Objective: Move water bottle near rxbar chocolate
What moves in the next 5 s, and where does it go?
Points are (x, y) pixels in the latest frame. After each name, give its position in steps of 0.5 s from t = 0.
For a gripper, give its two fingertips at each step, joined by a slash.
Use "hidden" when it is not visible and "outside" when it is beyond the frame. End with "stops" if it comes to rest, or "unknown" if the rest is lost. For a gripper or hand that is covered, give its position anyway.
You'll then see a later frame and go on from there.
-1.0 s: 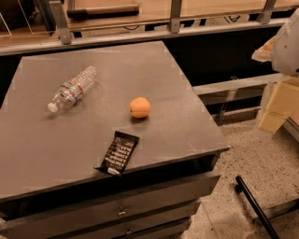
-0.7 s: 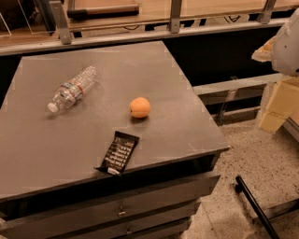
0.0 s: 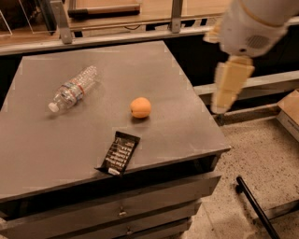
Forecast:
clear plastic water bottle: (73, 89) (73, 89) (73, 89) (73, 89) (73, 89) (73, 89) (73, 89) (72, 89) (66, 87) (64, 83) (65, 88)
robot gripper with yellow fingers: (218, 111)/(205, 39) (132, 77)/(102, 12) (110, 76)/(75, 12) (112, 80)/(77, 21) (111, 87)/(76, 38) (108, 92)/(71, 53) (100, 97)/(63, 64) (91, 98)/(59, 73) (81, 91)/(59, 77) (79, 87)/(57, 74) (81, 94)/(57, 78)

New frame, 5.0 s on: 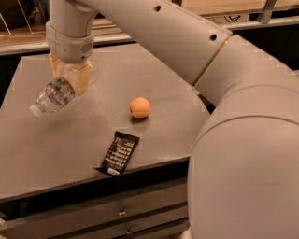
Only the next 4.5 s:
clear plastic water bottle: (65, 88) (68, 94) (71, 113) (77, 120) (82, 127) (85, 131) (83, 132) (91, 135) (91, 134) (89, 133)
robot gripper with yellow fingers: (81, 94)/(57, 78) (84, 99)/(59, 84) (86, 115)/(60, 103) (92, 122)/(65, 109) (98, 129)/(71, 116) (101, 134)/(74, 121) (99, 135)/(71, 122) (113, 136)/(58, 112) (127, 134)/(64, 103) (140, 130)/(79, 91)

